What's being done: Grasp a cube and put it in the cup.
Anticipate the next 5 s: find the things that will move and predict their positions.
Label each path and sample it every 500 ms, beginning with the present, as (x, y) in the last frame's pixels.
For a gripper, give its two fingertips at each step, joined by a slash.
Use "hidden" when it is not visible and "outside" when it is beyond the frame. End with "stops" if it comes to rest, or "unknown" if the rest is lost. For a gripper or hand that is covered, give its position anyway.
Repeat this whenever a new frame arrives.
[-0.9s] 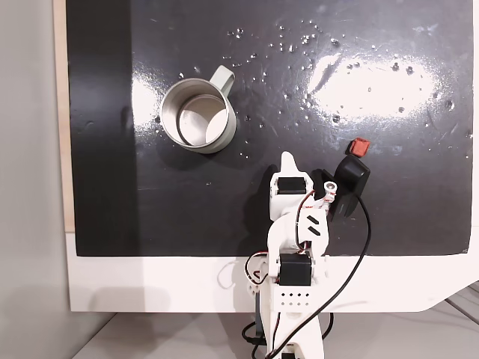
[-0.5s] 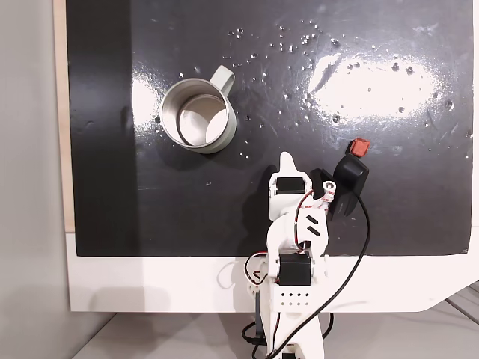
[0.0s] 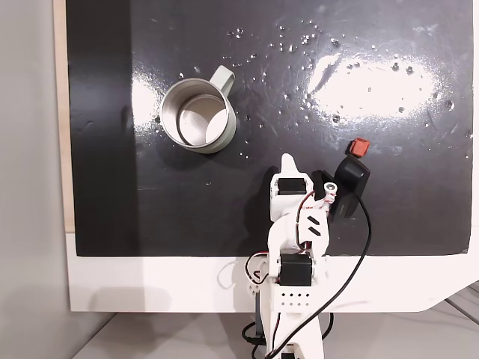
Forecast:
gripper: (290, 158)/(290, 158) (298, 155)/(298, 155) (344, 141)/(344, 141) (380, 140)/(380, 140) (372, 156)/(372, 156) (367, 165)/(367, 165) (365, 167)/(368, 136) (362, 167)/(365, 136) (365, 167)/(369, 137) (362, 165)/(366, 137) (359, 165)/(363, 139)

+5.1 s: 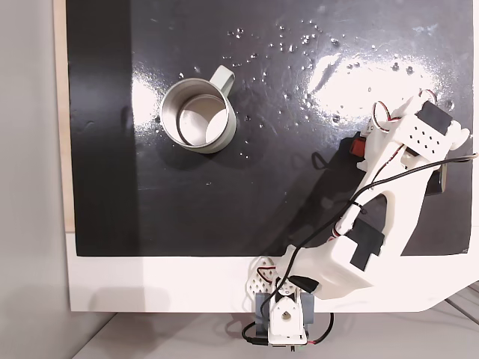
small red cube: (359, 147) (359, 147) (359, 147) (359, 146) (359, 138) (357, 129) (355, 123) hidden hidden hidden hidden
gripper: (359, 165)/(362, 140) (360, 162)/(364, 138) (361, 158)/(364, 144) (362, 158)/(364, 146) (363, 148)/(365, 135) (366, 136)/(369, 121) (363, 133)/(366, 116) (319, 99)/(320, 81) (223, 109)/(219, 93) (196, 125)/(189, 111) (196, 127)/(181, 98)

